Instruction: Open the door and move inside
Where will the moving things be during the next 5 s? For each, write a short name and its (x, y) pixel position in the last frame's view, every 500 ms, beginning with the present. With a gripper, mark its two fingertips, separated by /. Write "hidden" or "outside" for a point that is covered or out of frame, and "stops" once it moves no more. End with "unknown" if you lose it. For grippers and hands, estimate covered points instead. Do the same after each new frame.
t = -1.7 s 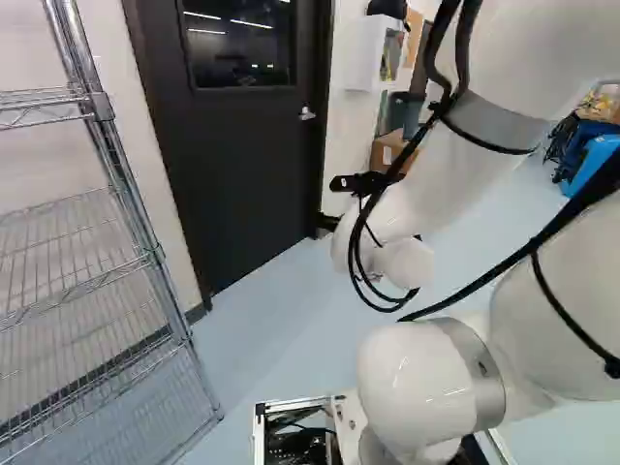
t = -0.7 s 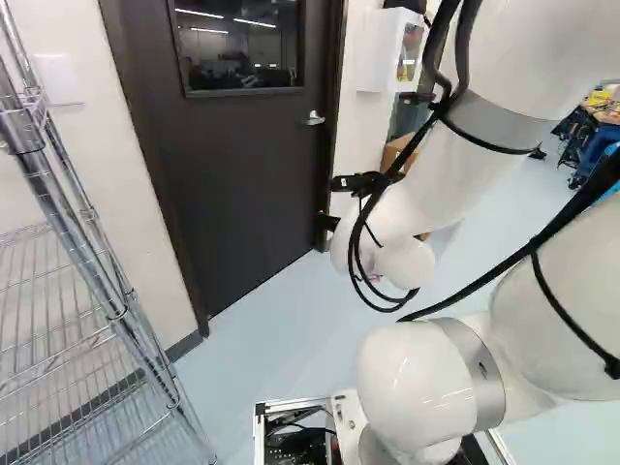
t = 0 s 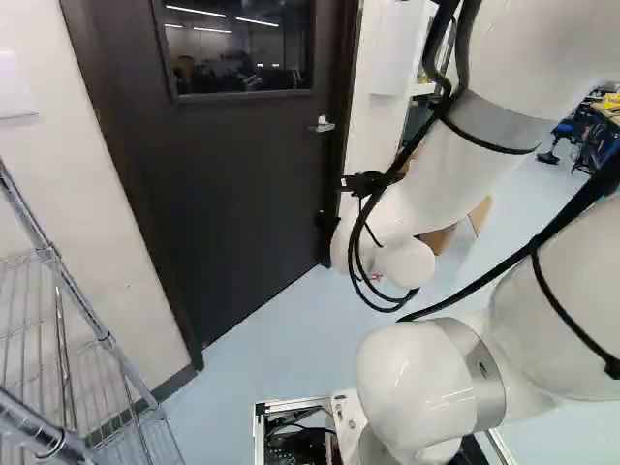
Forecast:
dark door with window: (232, 146) (226, 154) (220, 159) (215, 165) stops
robot's right gripper: (321, 210)/(363, 208) (321, 210)/(363, 208) (321, 210)/(363, 208) (321, 210)/(362, 208) (319, 195)/(360, 193) (318, 179)/(359, 178) (319, 164)/(359, 163) (322, 148)/(361, 149) (322, 136)/(362, 136) (316, 129)/(356, 125) (308, 126)/(347, 124)

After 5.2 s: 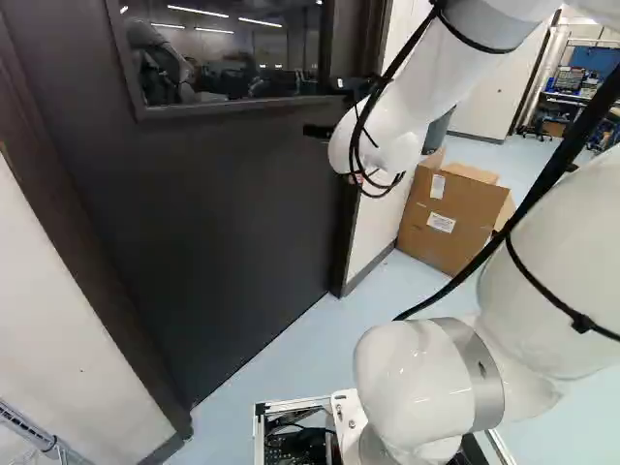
robot's right gripper: (307, 123)/(346, 125) (306, 121)/(345, 124) (307, 122)/(345, 125) (310, 128)/(346, 130) (305, 126)/(340, 128) (304, 134)/(338, 135) (302, 143)/(336, 144) (302, 153)/(335, 154) (302, 162)/(334, 163) (302, 169)/(333, 170) (305, 163)/(338, 164)

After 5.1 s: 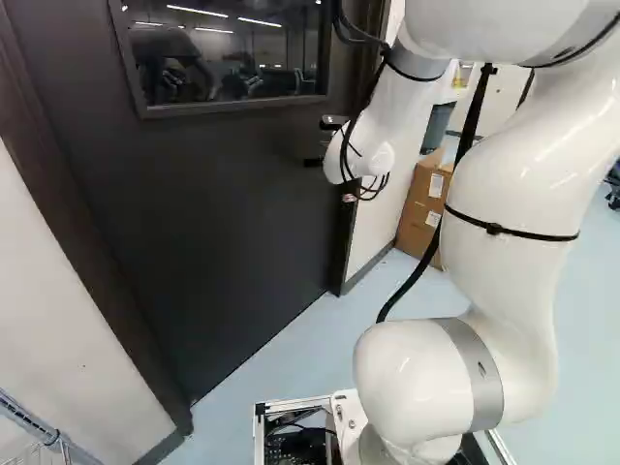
robot's right gripper: (307, 162)/(340, 163) (314, 154)/(349, 156) (316, 143)/(351, 144) (314, 135)/(350, 136) (311, 133)/(345, 133) (308, 136)/(341, 136) (304, 144)/(336, 144) (304, 153)/(335, 154) (303, 162)/(334, 162) (301, 162)/(331, 162) (294, 158)/(324, 160)

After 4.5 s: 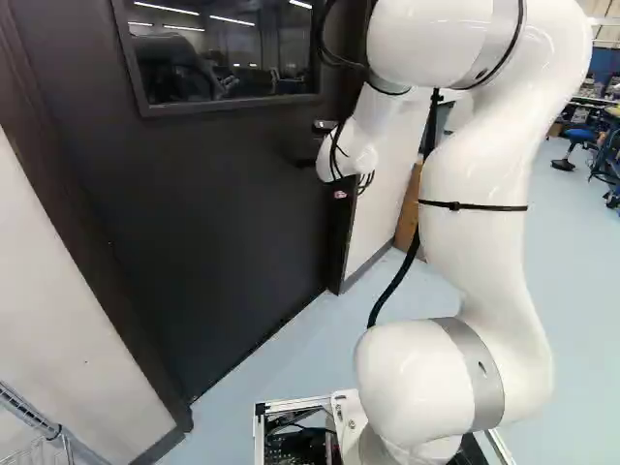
dark door with window: (207, 164) (202, 163) (197, 162) (192, 161) (189, 160) (185, 159) (183, 159) (183, 159) (178, 158) (170, 157) (164, 156)
robot's right gripper: (301, 162)/(331, 162) (294, 158)/(324, 160) (283, 156)/(312, 157) (272, 154)/(300, 155) (265, 154)/(294, 155) (263, 160)/(293, 159) (258, 170)/(288, 165) (241, 172)/(270, 163) (227, 173)/(256, 162) (214, 173)/(243, 161) (200, 175)/(229, 162)

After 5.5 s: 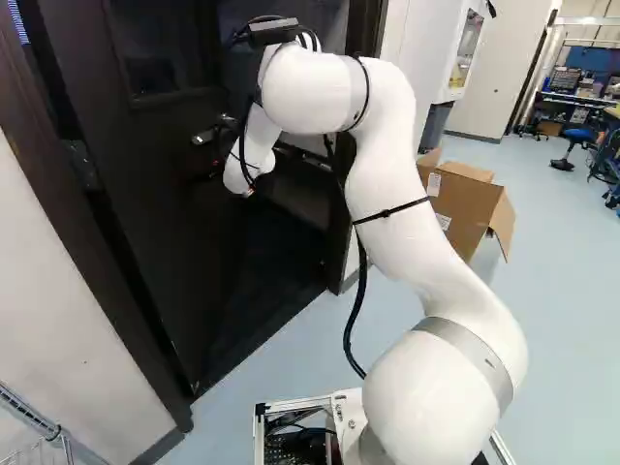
dark door with window: (157, 155) (149, 154) (139, 154) (129, 154) (121, 154) (113, 155) (105, 155) stops
robot's right gripper: (185, 180)/(213, 164) (170, 191)/(197, 171) (159, 197)/(185, 175) (147, 201)/(174, 177) (138, 204)/(166, 179) (142, 204)/(169, 179) (157, 203)/(184, 179) (173, 202)/(200, 179) (189, 199)/(216, 178) (206, 193)/(235, 176) (221, 191)/(253, 177)

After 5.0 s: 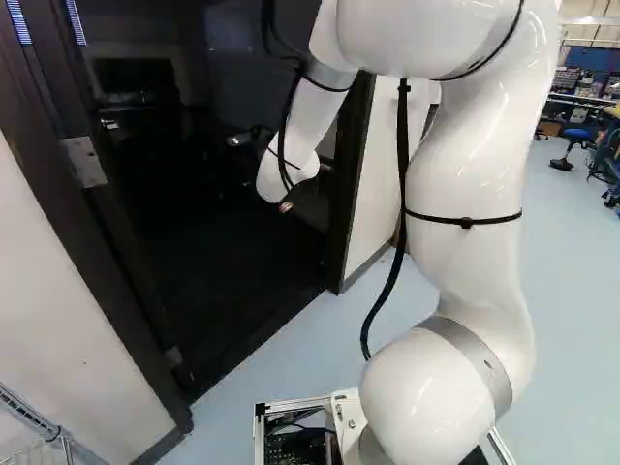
dark door with window: (104, 155) (104, 155) (104, 155) (104, 155) (104, 155) (104, 155) (104, 155) (104, 155) (104, 155) (104, 155) (126, 153)
robot's right gripper: (221, 191)/(253, 177) (234, 191)/(268, 181) (249, 191)/(286, 185) (264, 192)/(301, 189) (268, 193)/(306, 190) (282, 196)/(320, 194) (303, 203)/(343, 201) (317, 209)/(358, 207) stops

